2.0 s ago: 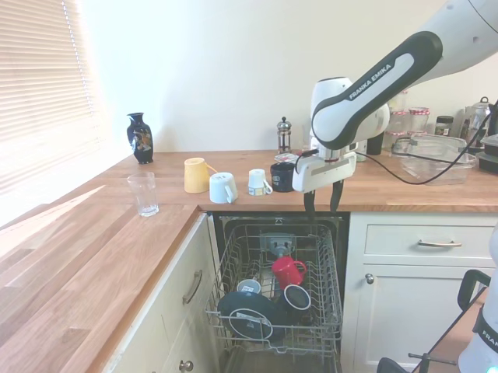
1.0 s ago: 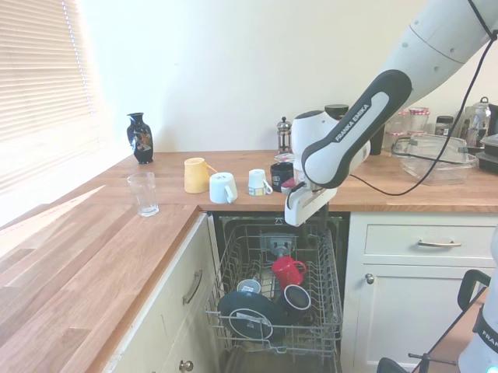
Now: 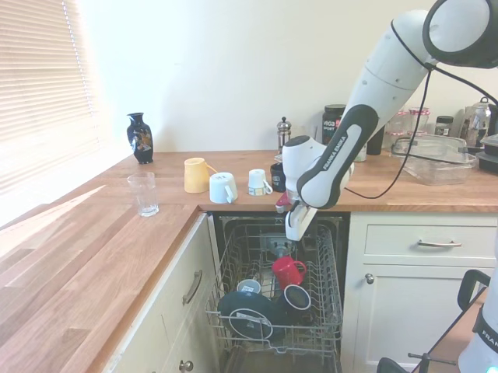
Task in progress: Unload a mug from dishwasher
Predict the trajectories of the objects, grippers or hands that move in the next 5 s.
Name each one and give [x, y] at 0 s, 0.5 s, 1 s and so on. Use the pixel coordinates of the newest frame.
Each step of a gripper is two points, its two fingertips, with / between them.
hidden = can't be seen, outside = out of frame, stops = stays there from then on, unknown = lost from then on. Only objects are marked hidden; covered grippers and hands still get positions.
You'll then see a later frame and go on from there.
red mug: [289, 272] [289, 272] [289, 272] [289, 272] [289, 272] [288, 273] [288, 273] [286, 273] [285, 273] [283, 271] [280, 261]
gripper: [312, 238]/[303, 255] [307, 244]/[302, 263] [304, 249]/[299, 268] [298, 260]/[294, 279] [298, 269]/[295, 287] [298, 271]/[295, 290] [300, 273]/[299, 293] [302, 275]/[300, 286] [301, 280]/[300, 285] [300, 282]/[300, 283] [298, 270]/[298, 272]

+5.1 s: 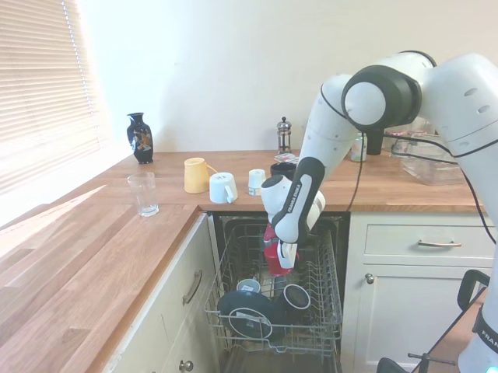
red mug: [279, 259] [274, 246] [277, 230] [285, 210] [293, 190] [302, 185] [310, 183] stops
gripper: [298, 268]/[298, 270] [293, 255]/[293, 257] [287, 243]/[287, 244] [289, 216]/[288, 218] [305, 203]/[304, 205] [319, 199]/[318, 200] [323, 197]/[322, 198] [323, 197]/[322, 198] [325, 195]/[324, 196] [326, 195]/[325, 196] [329, 192]/[324, 196]

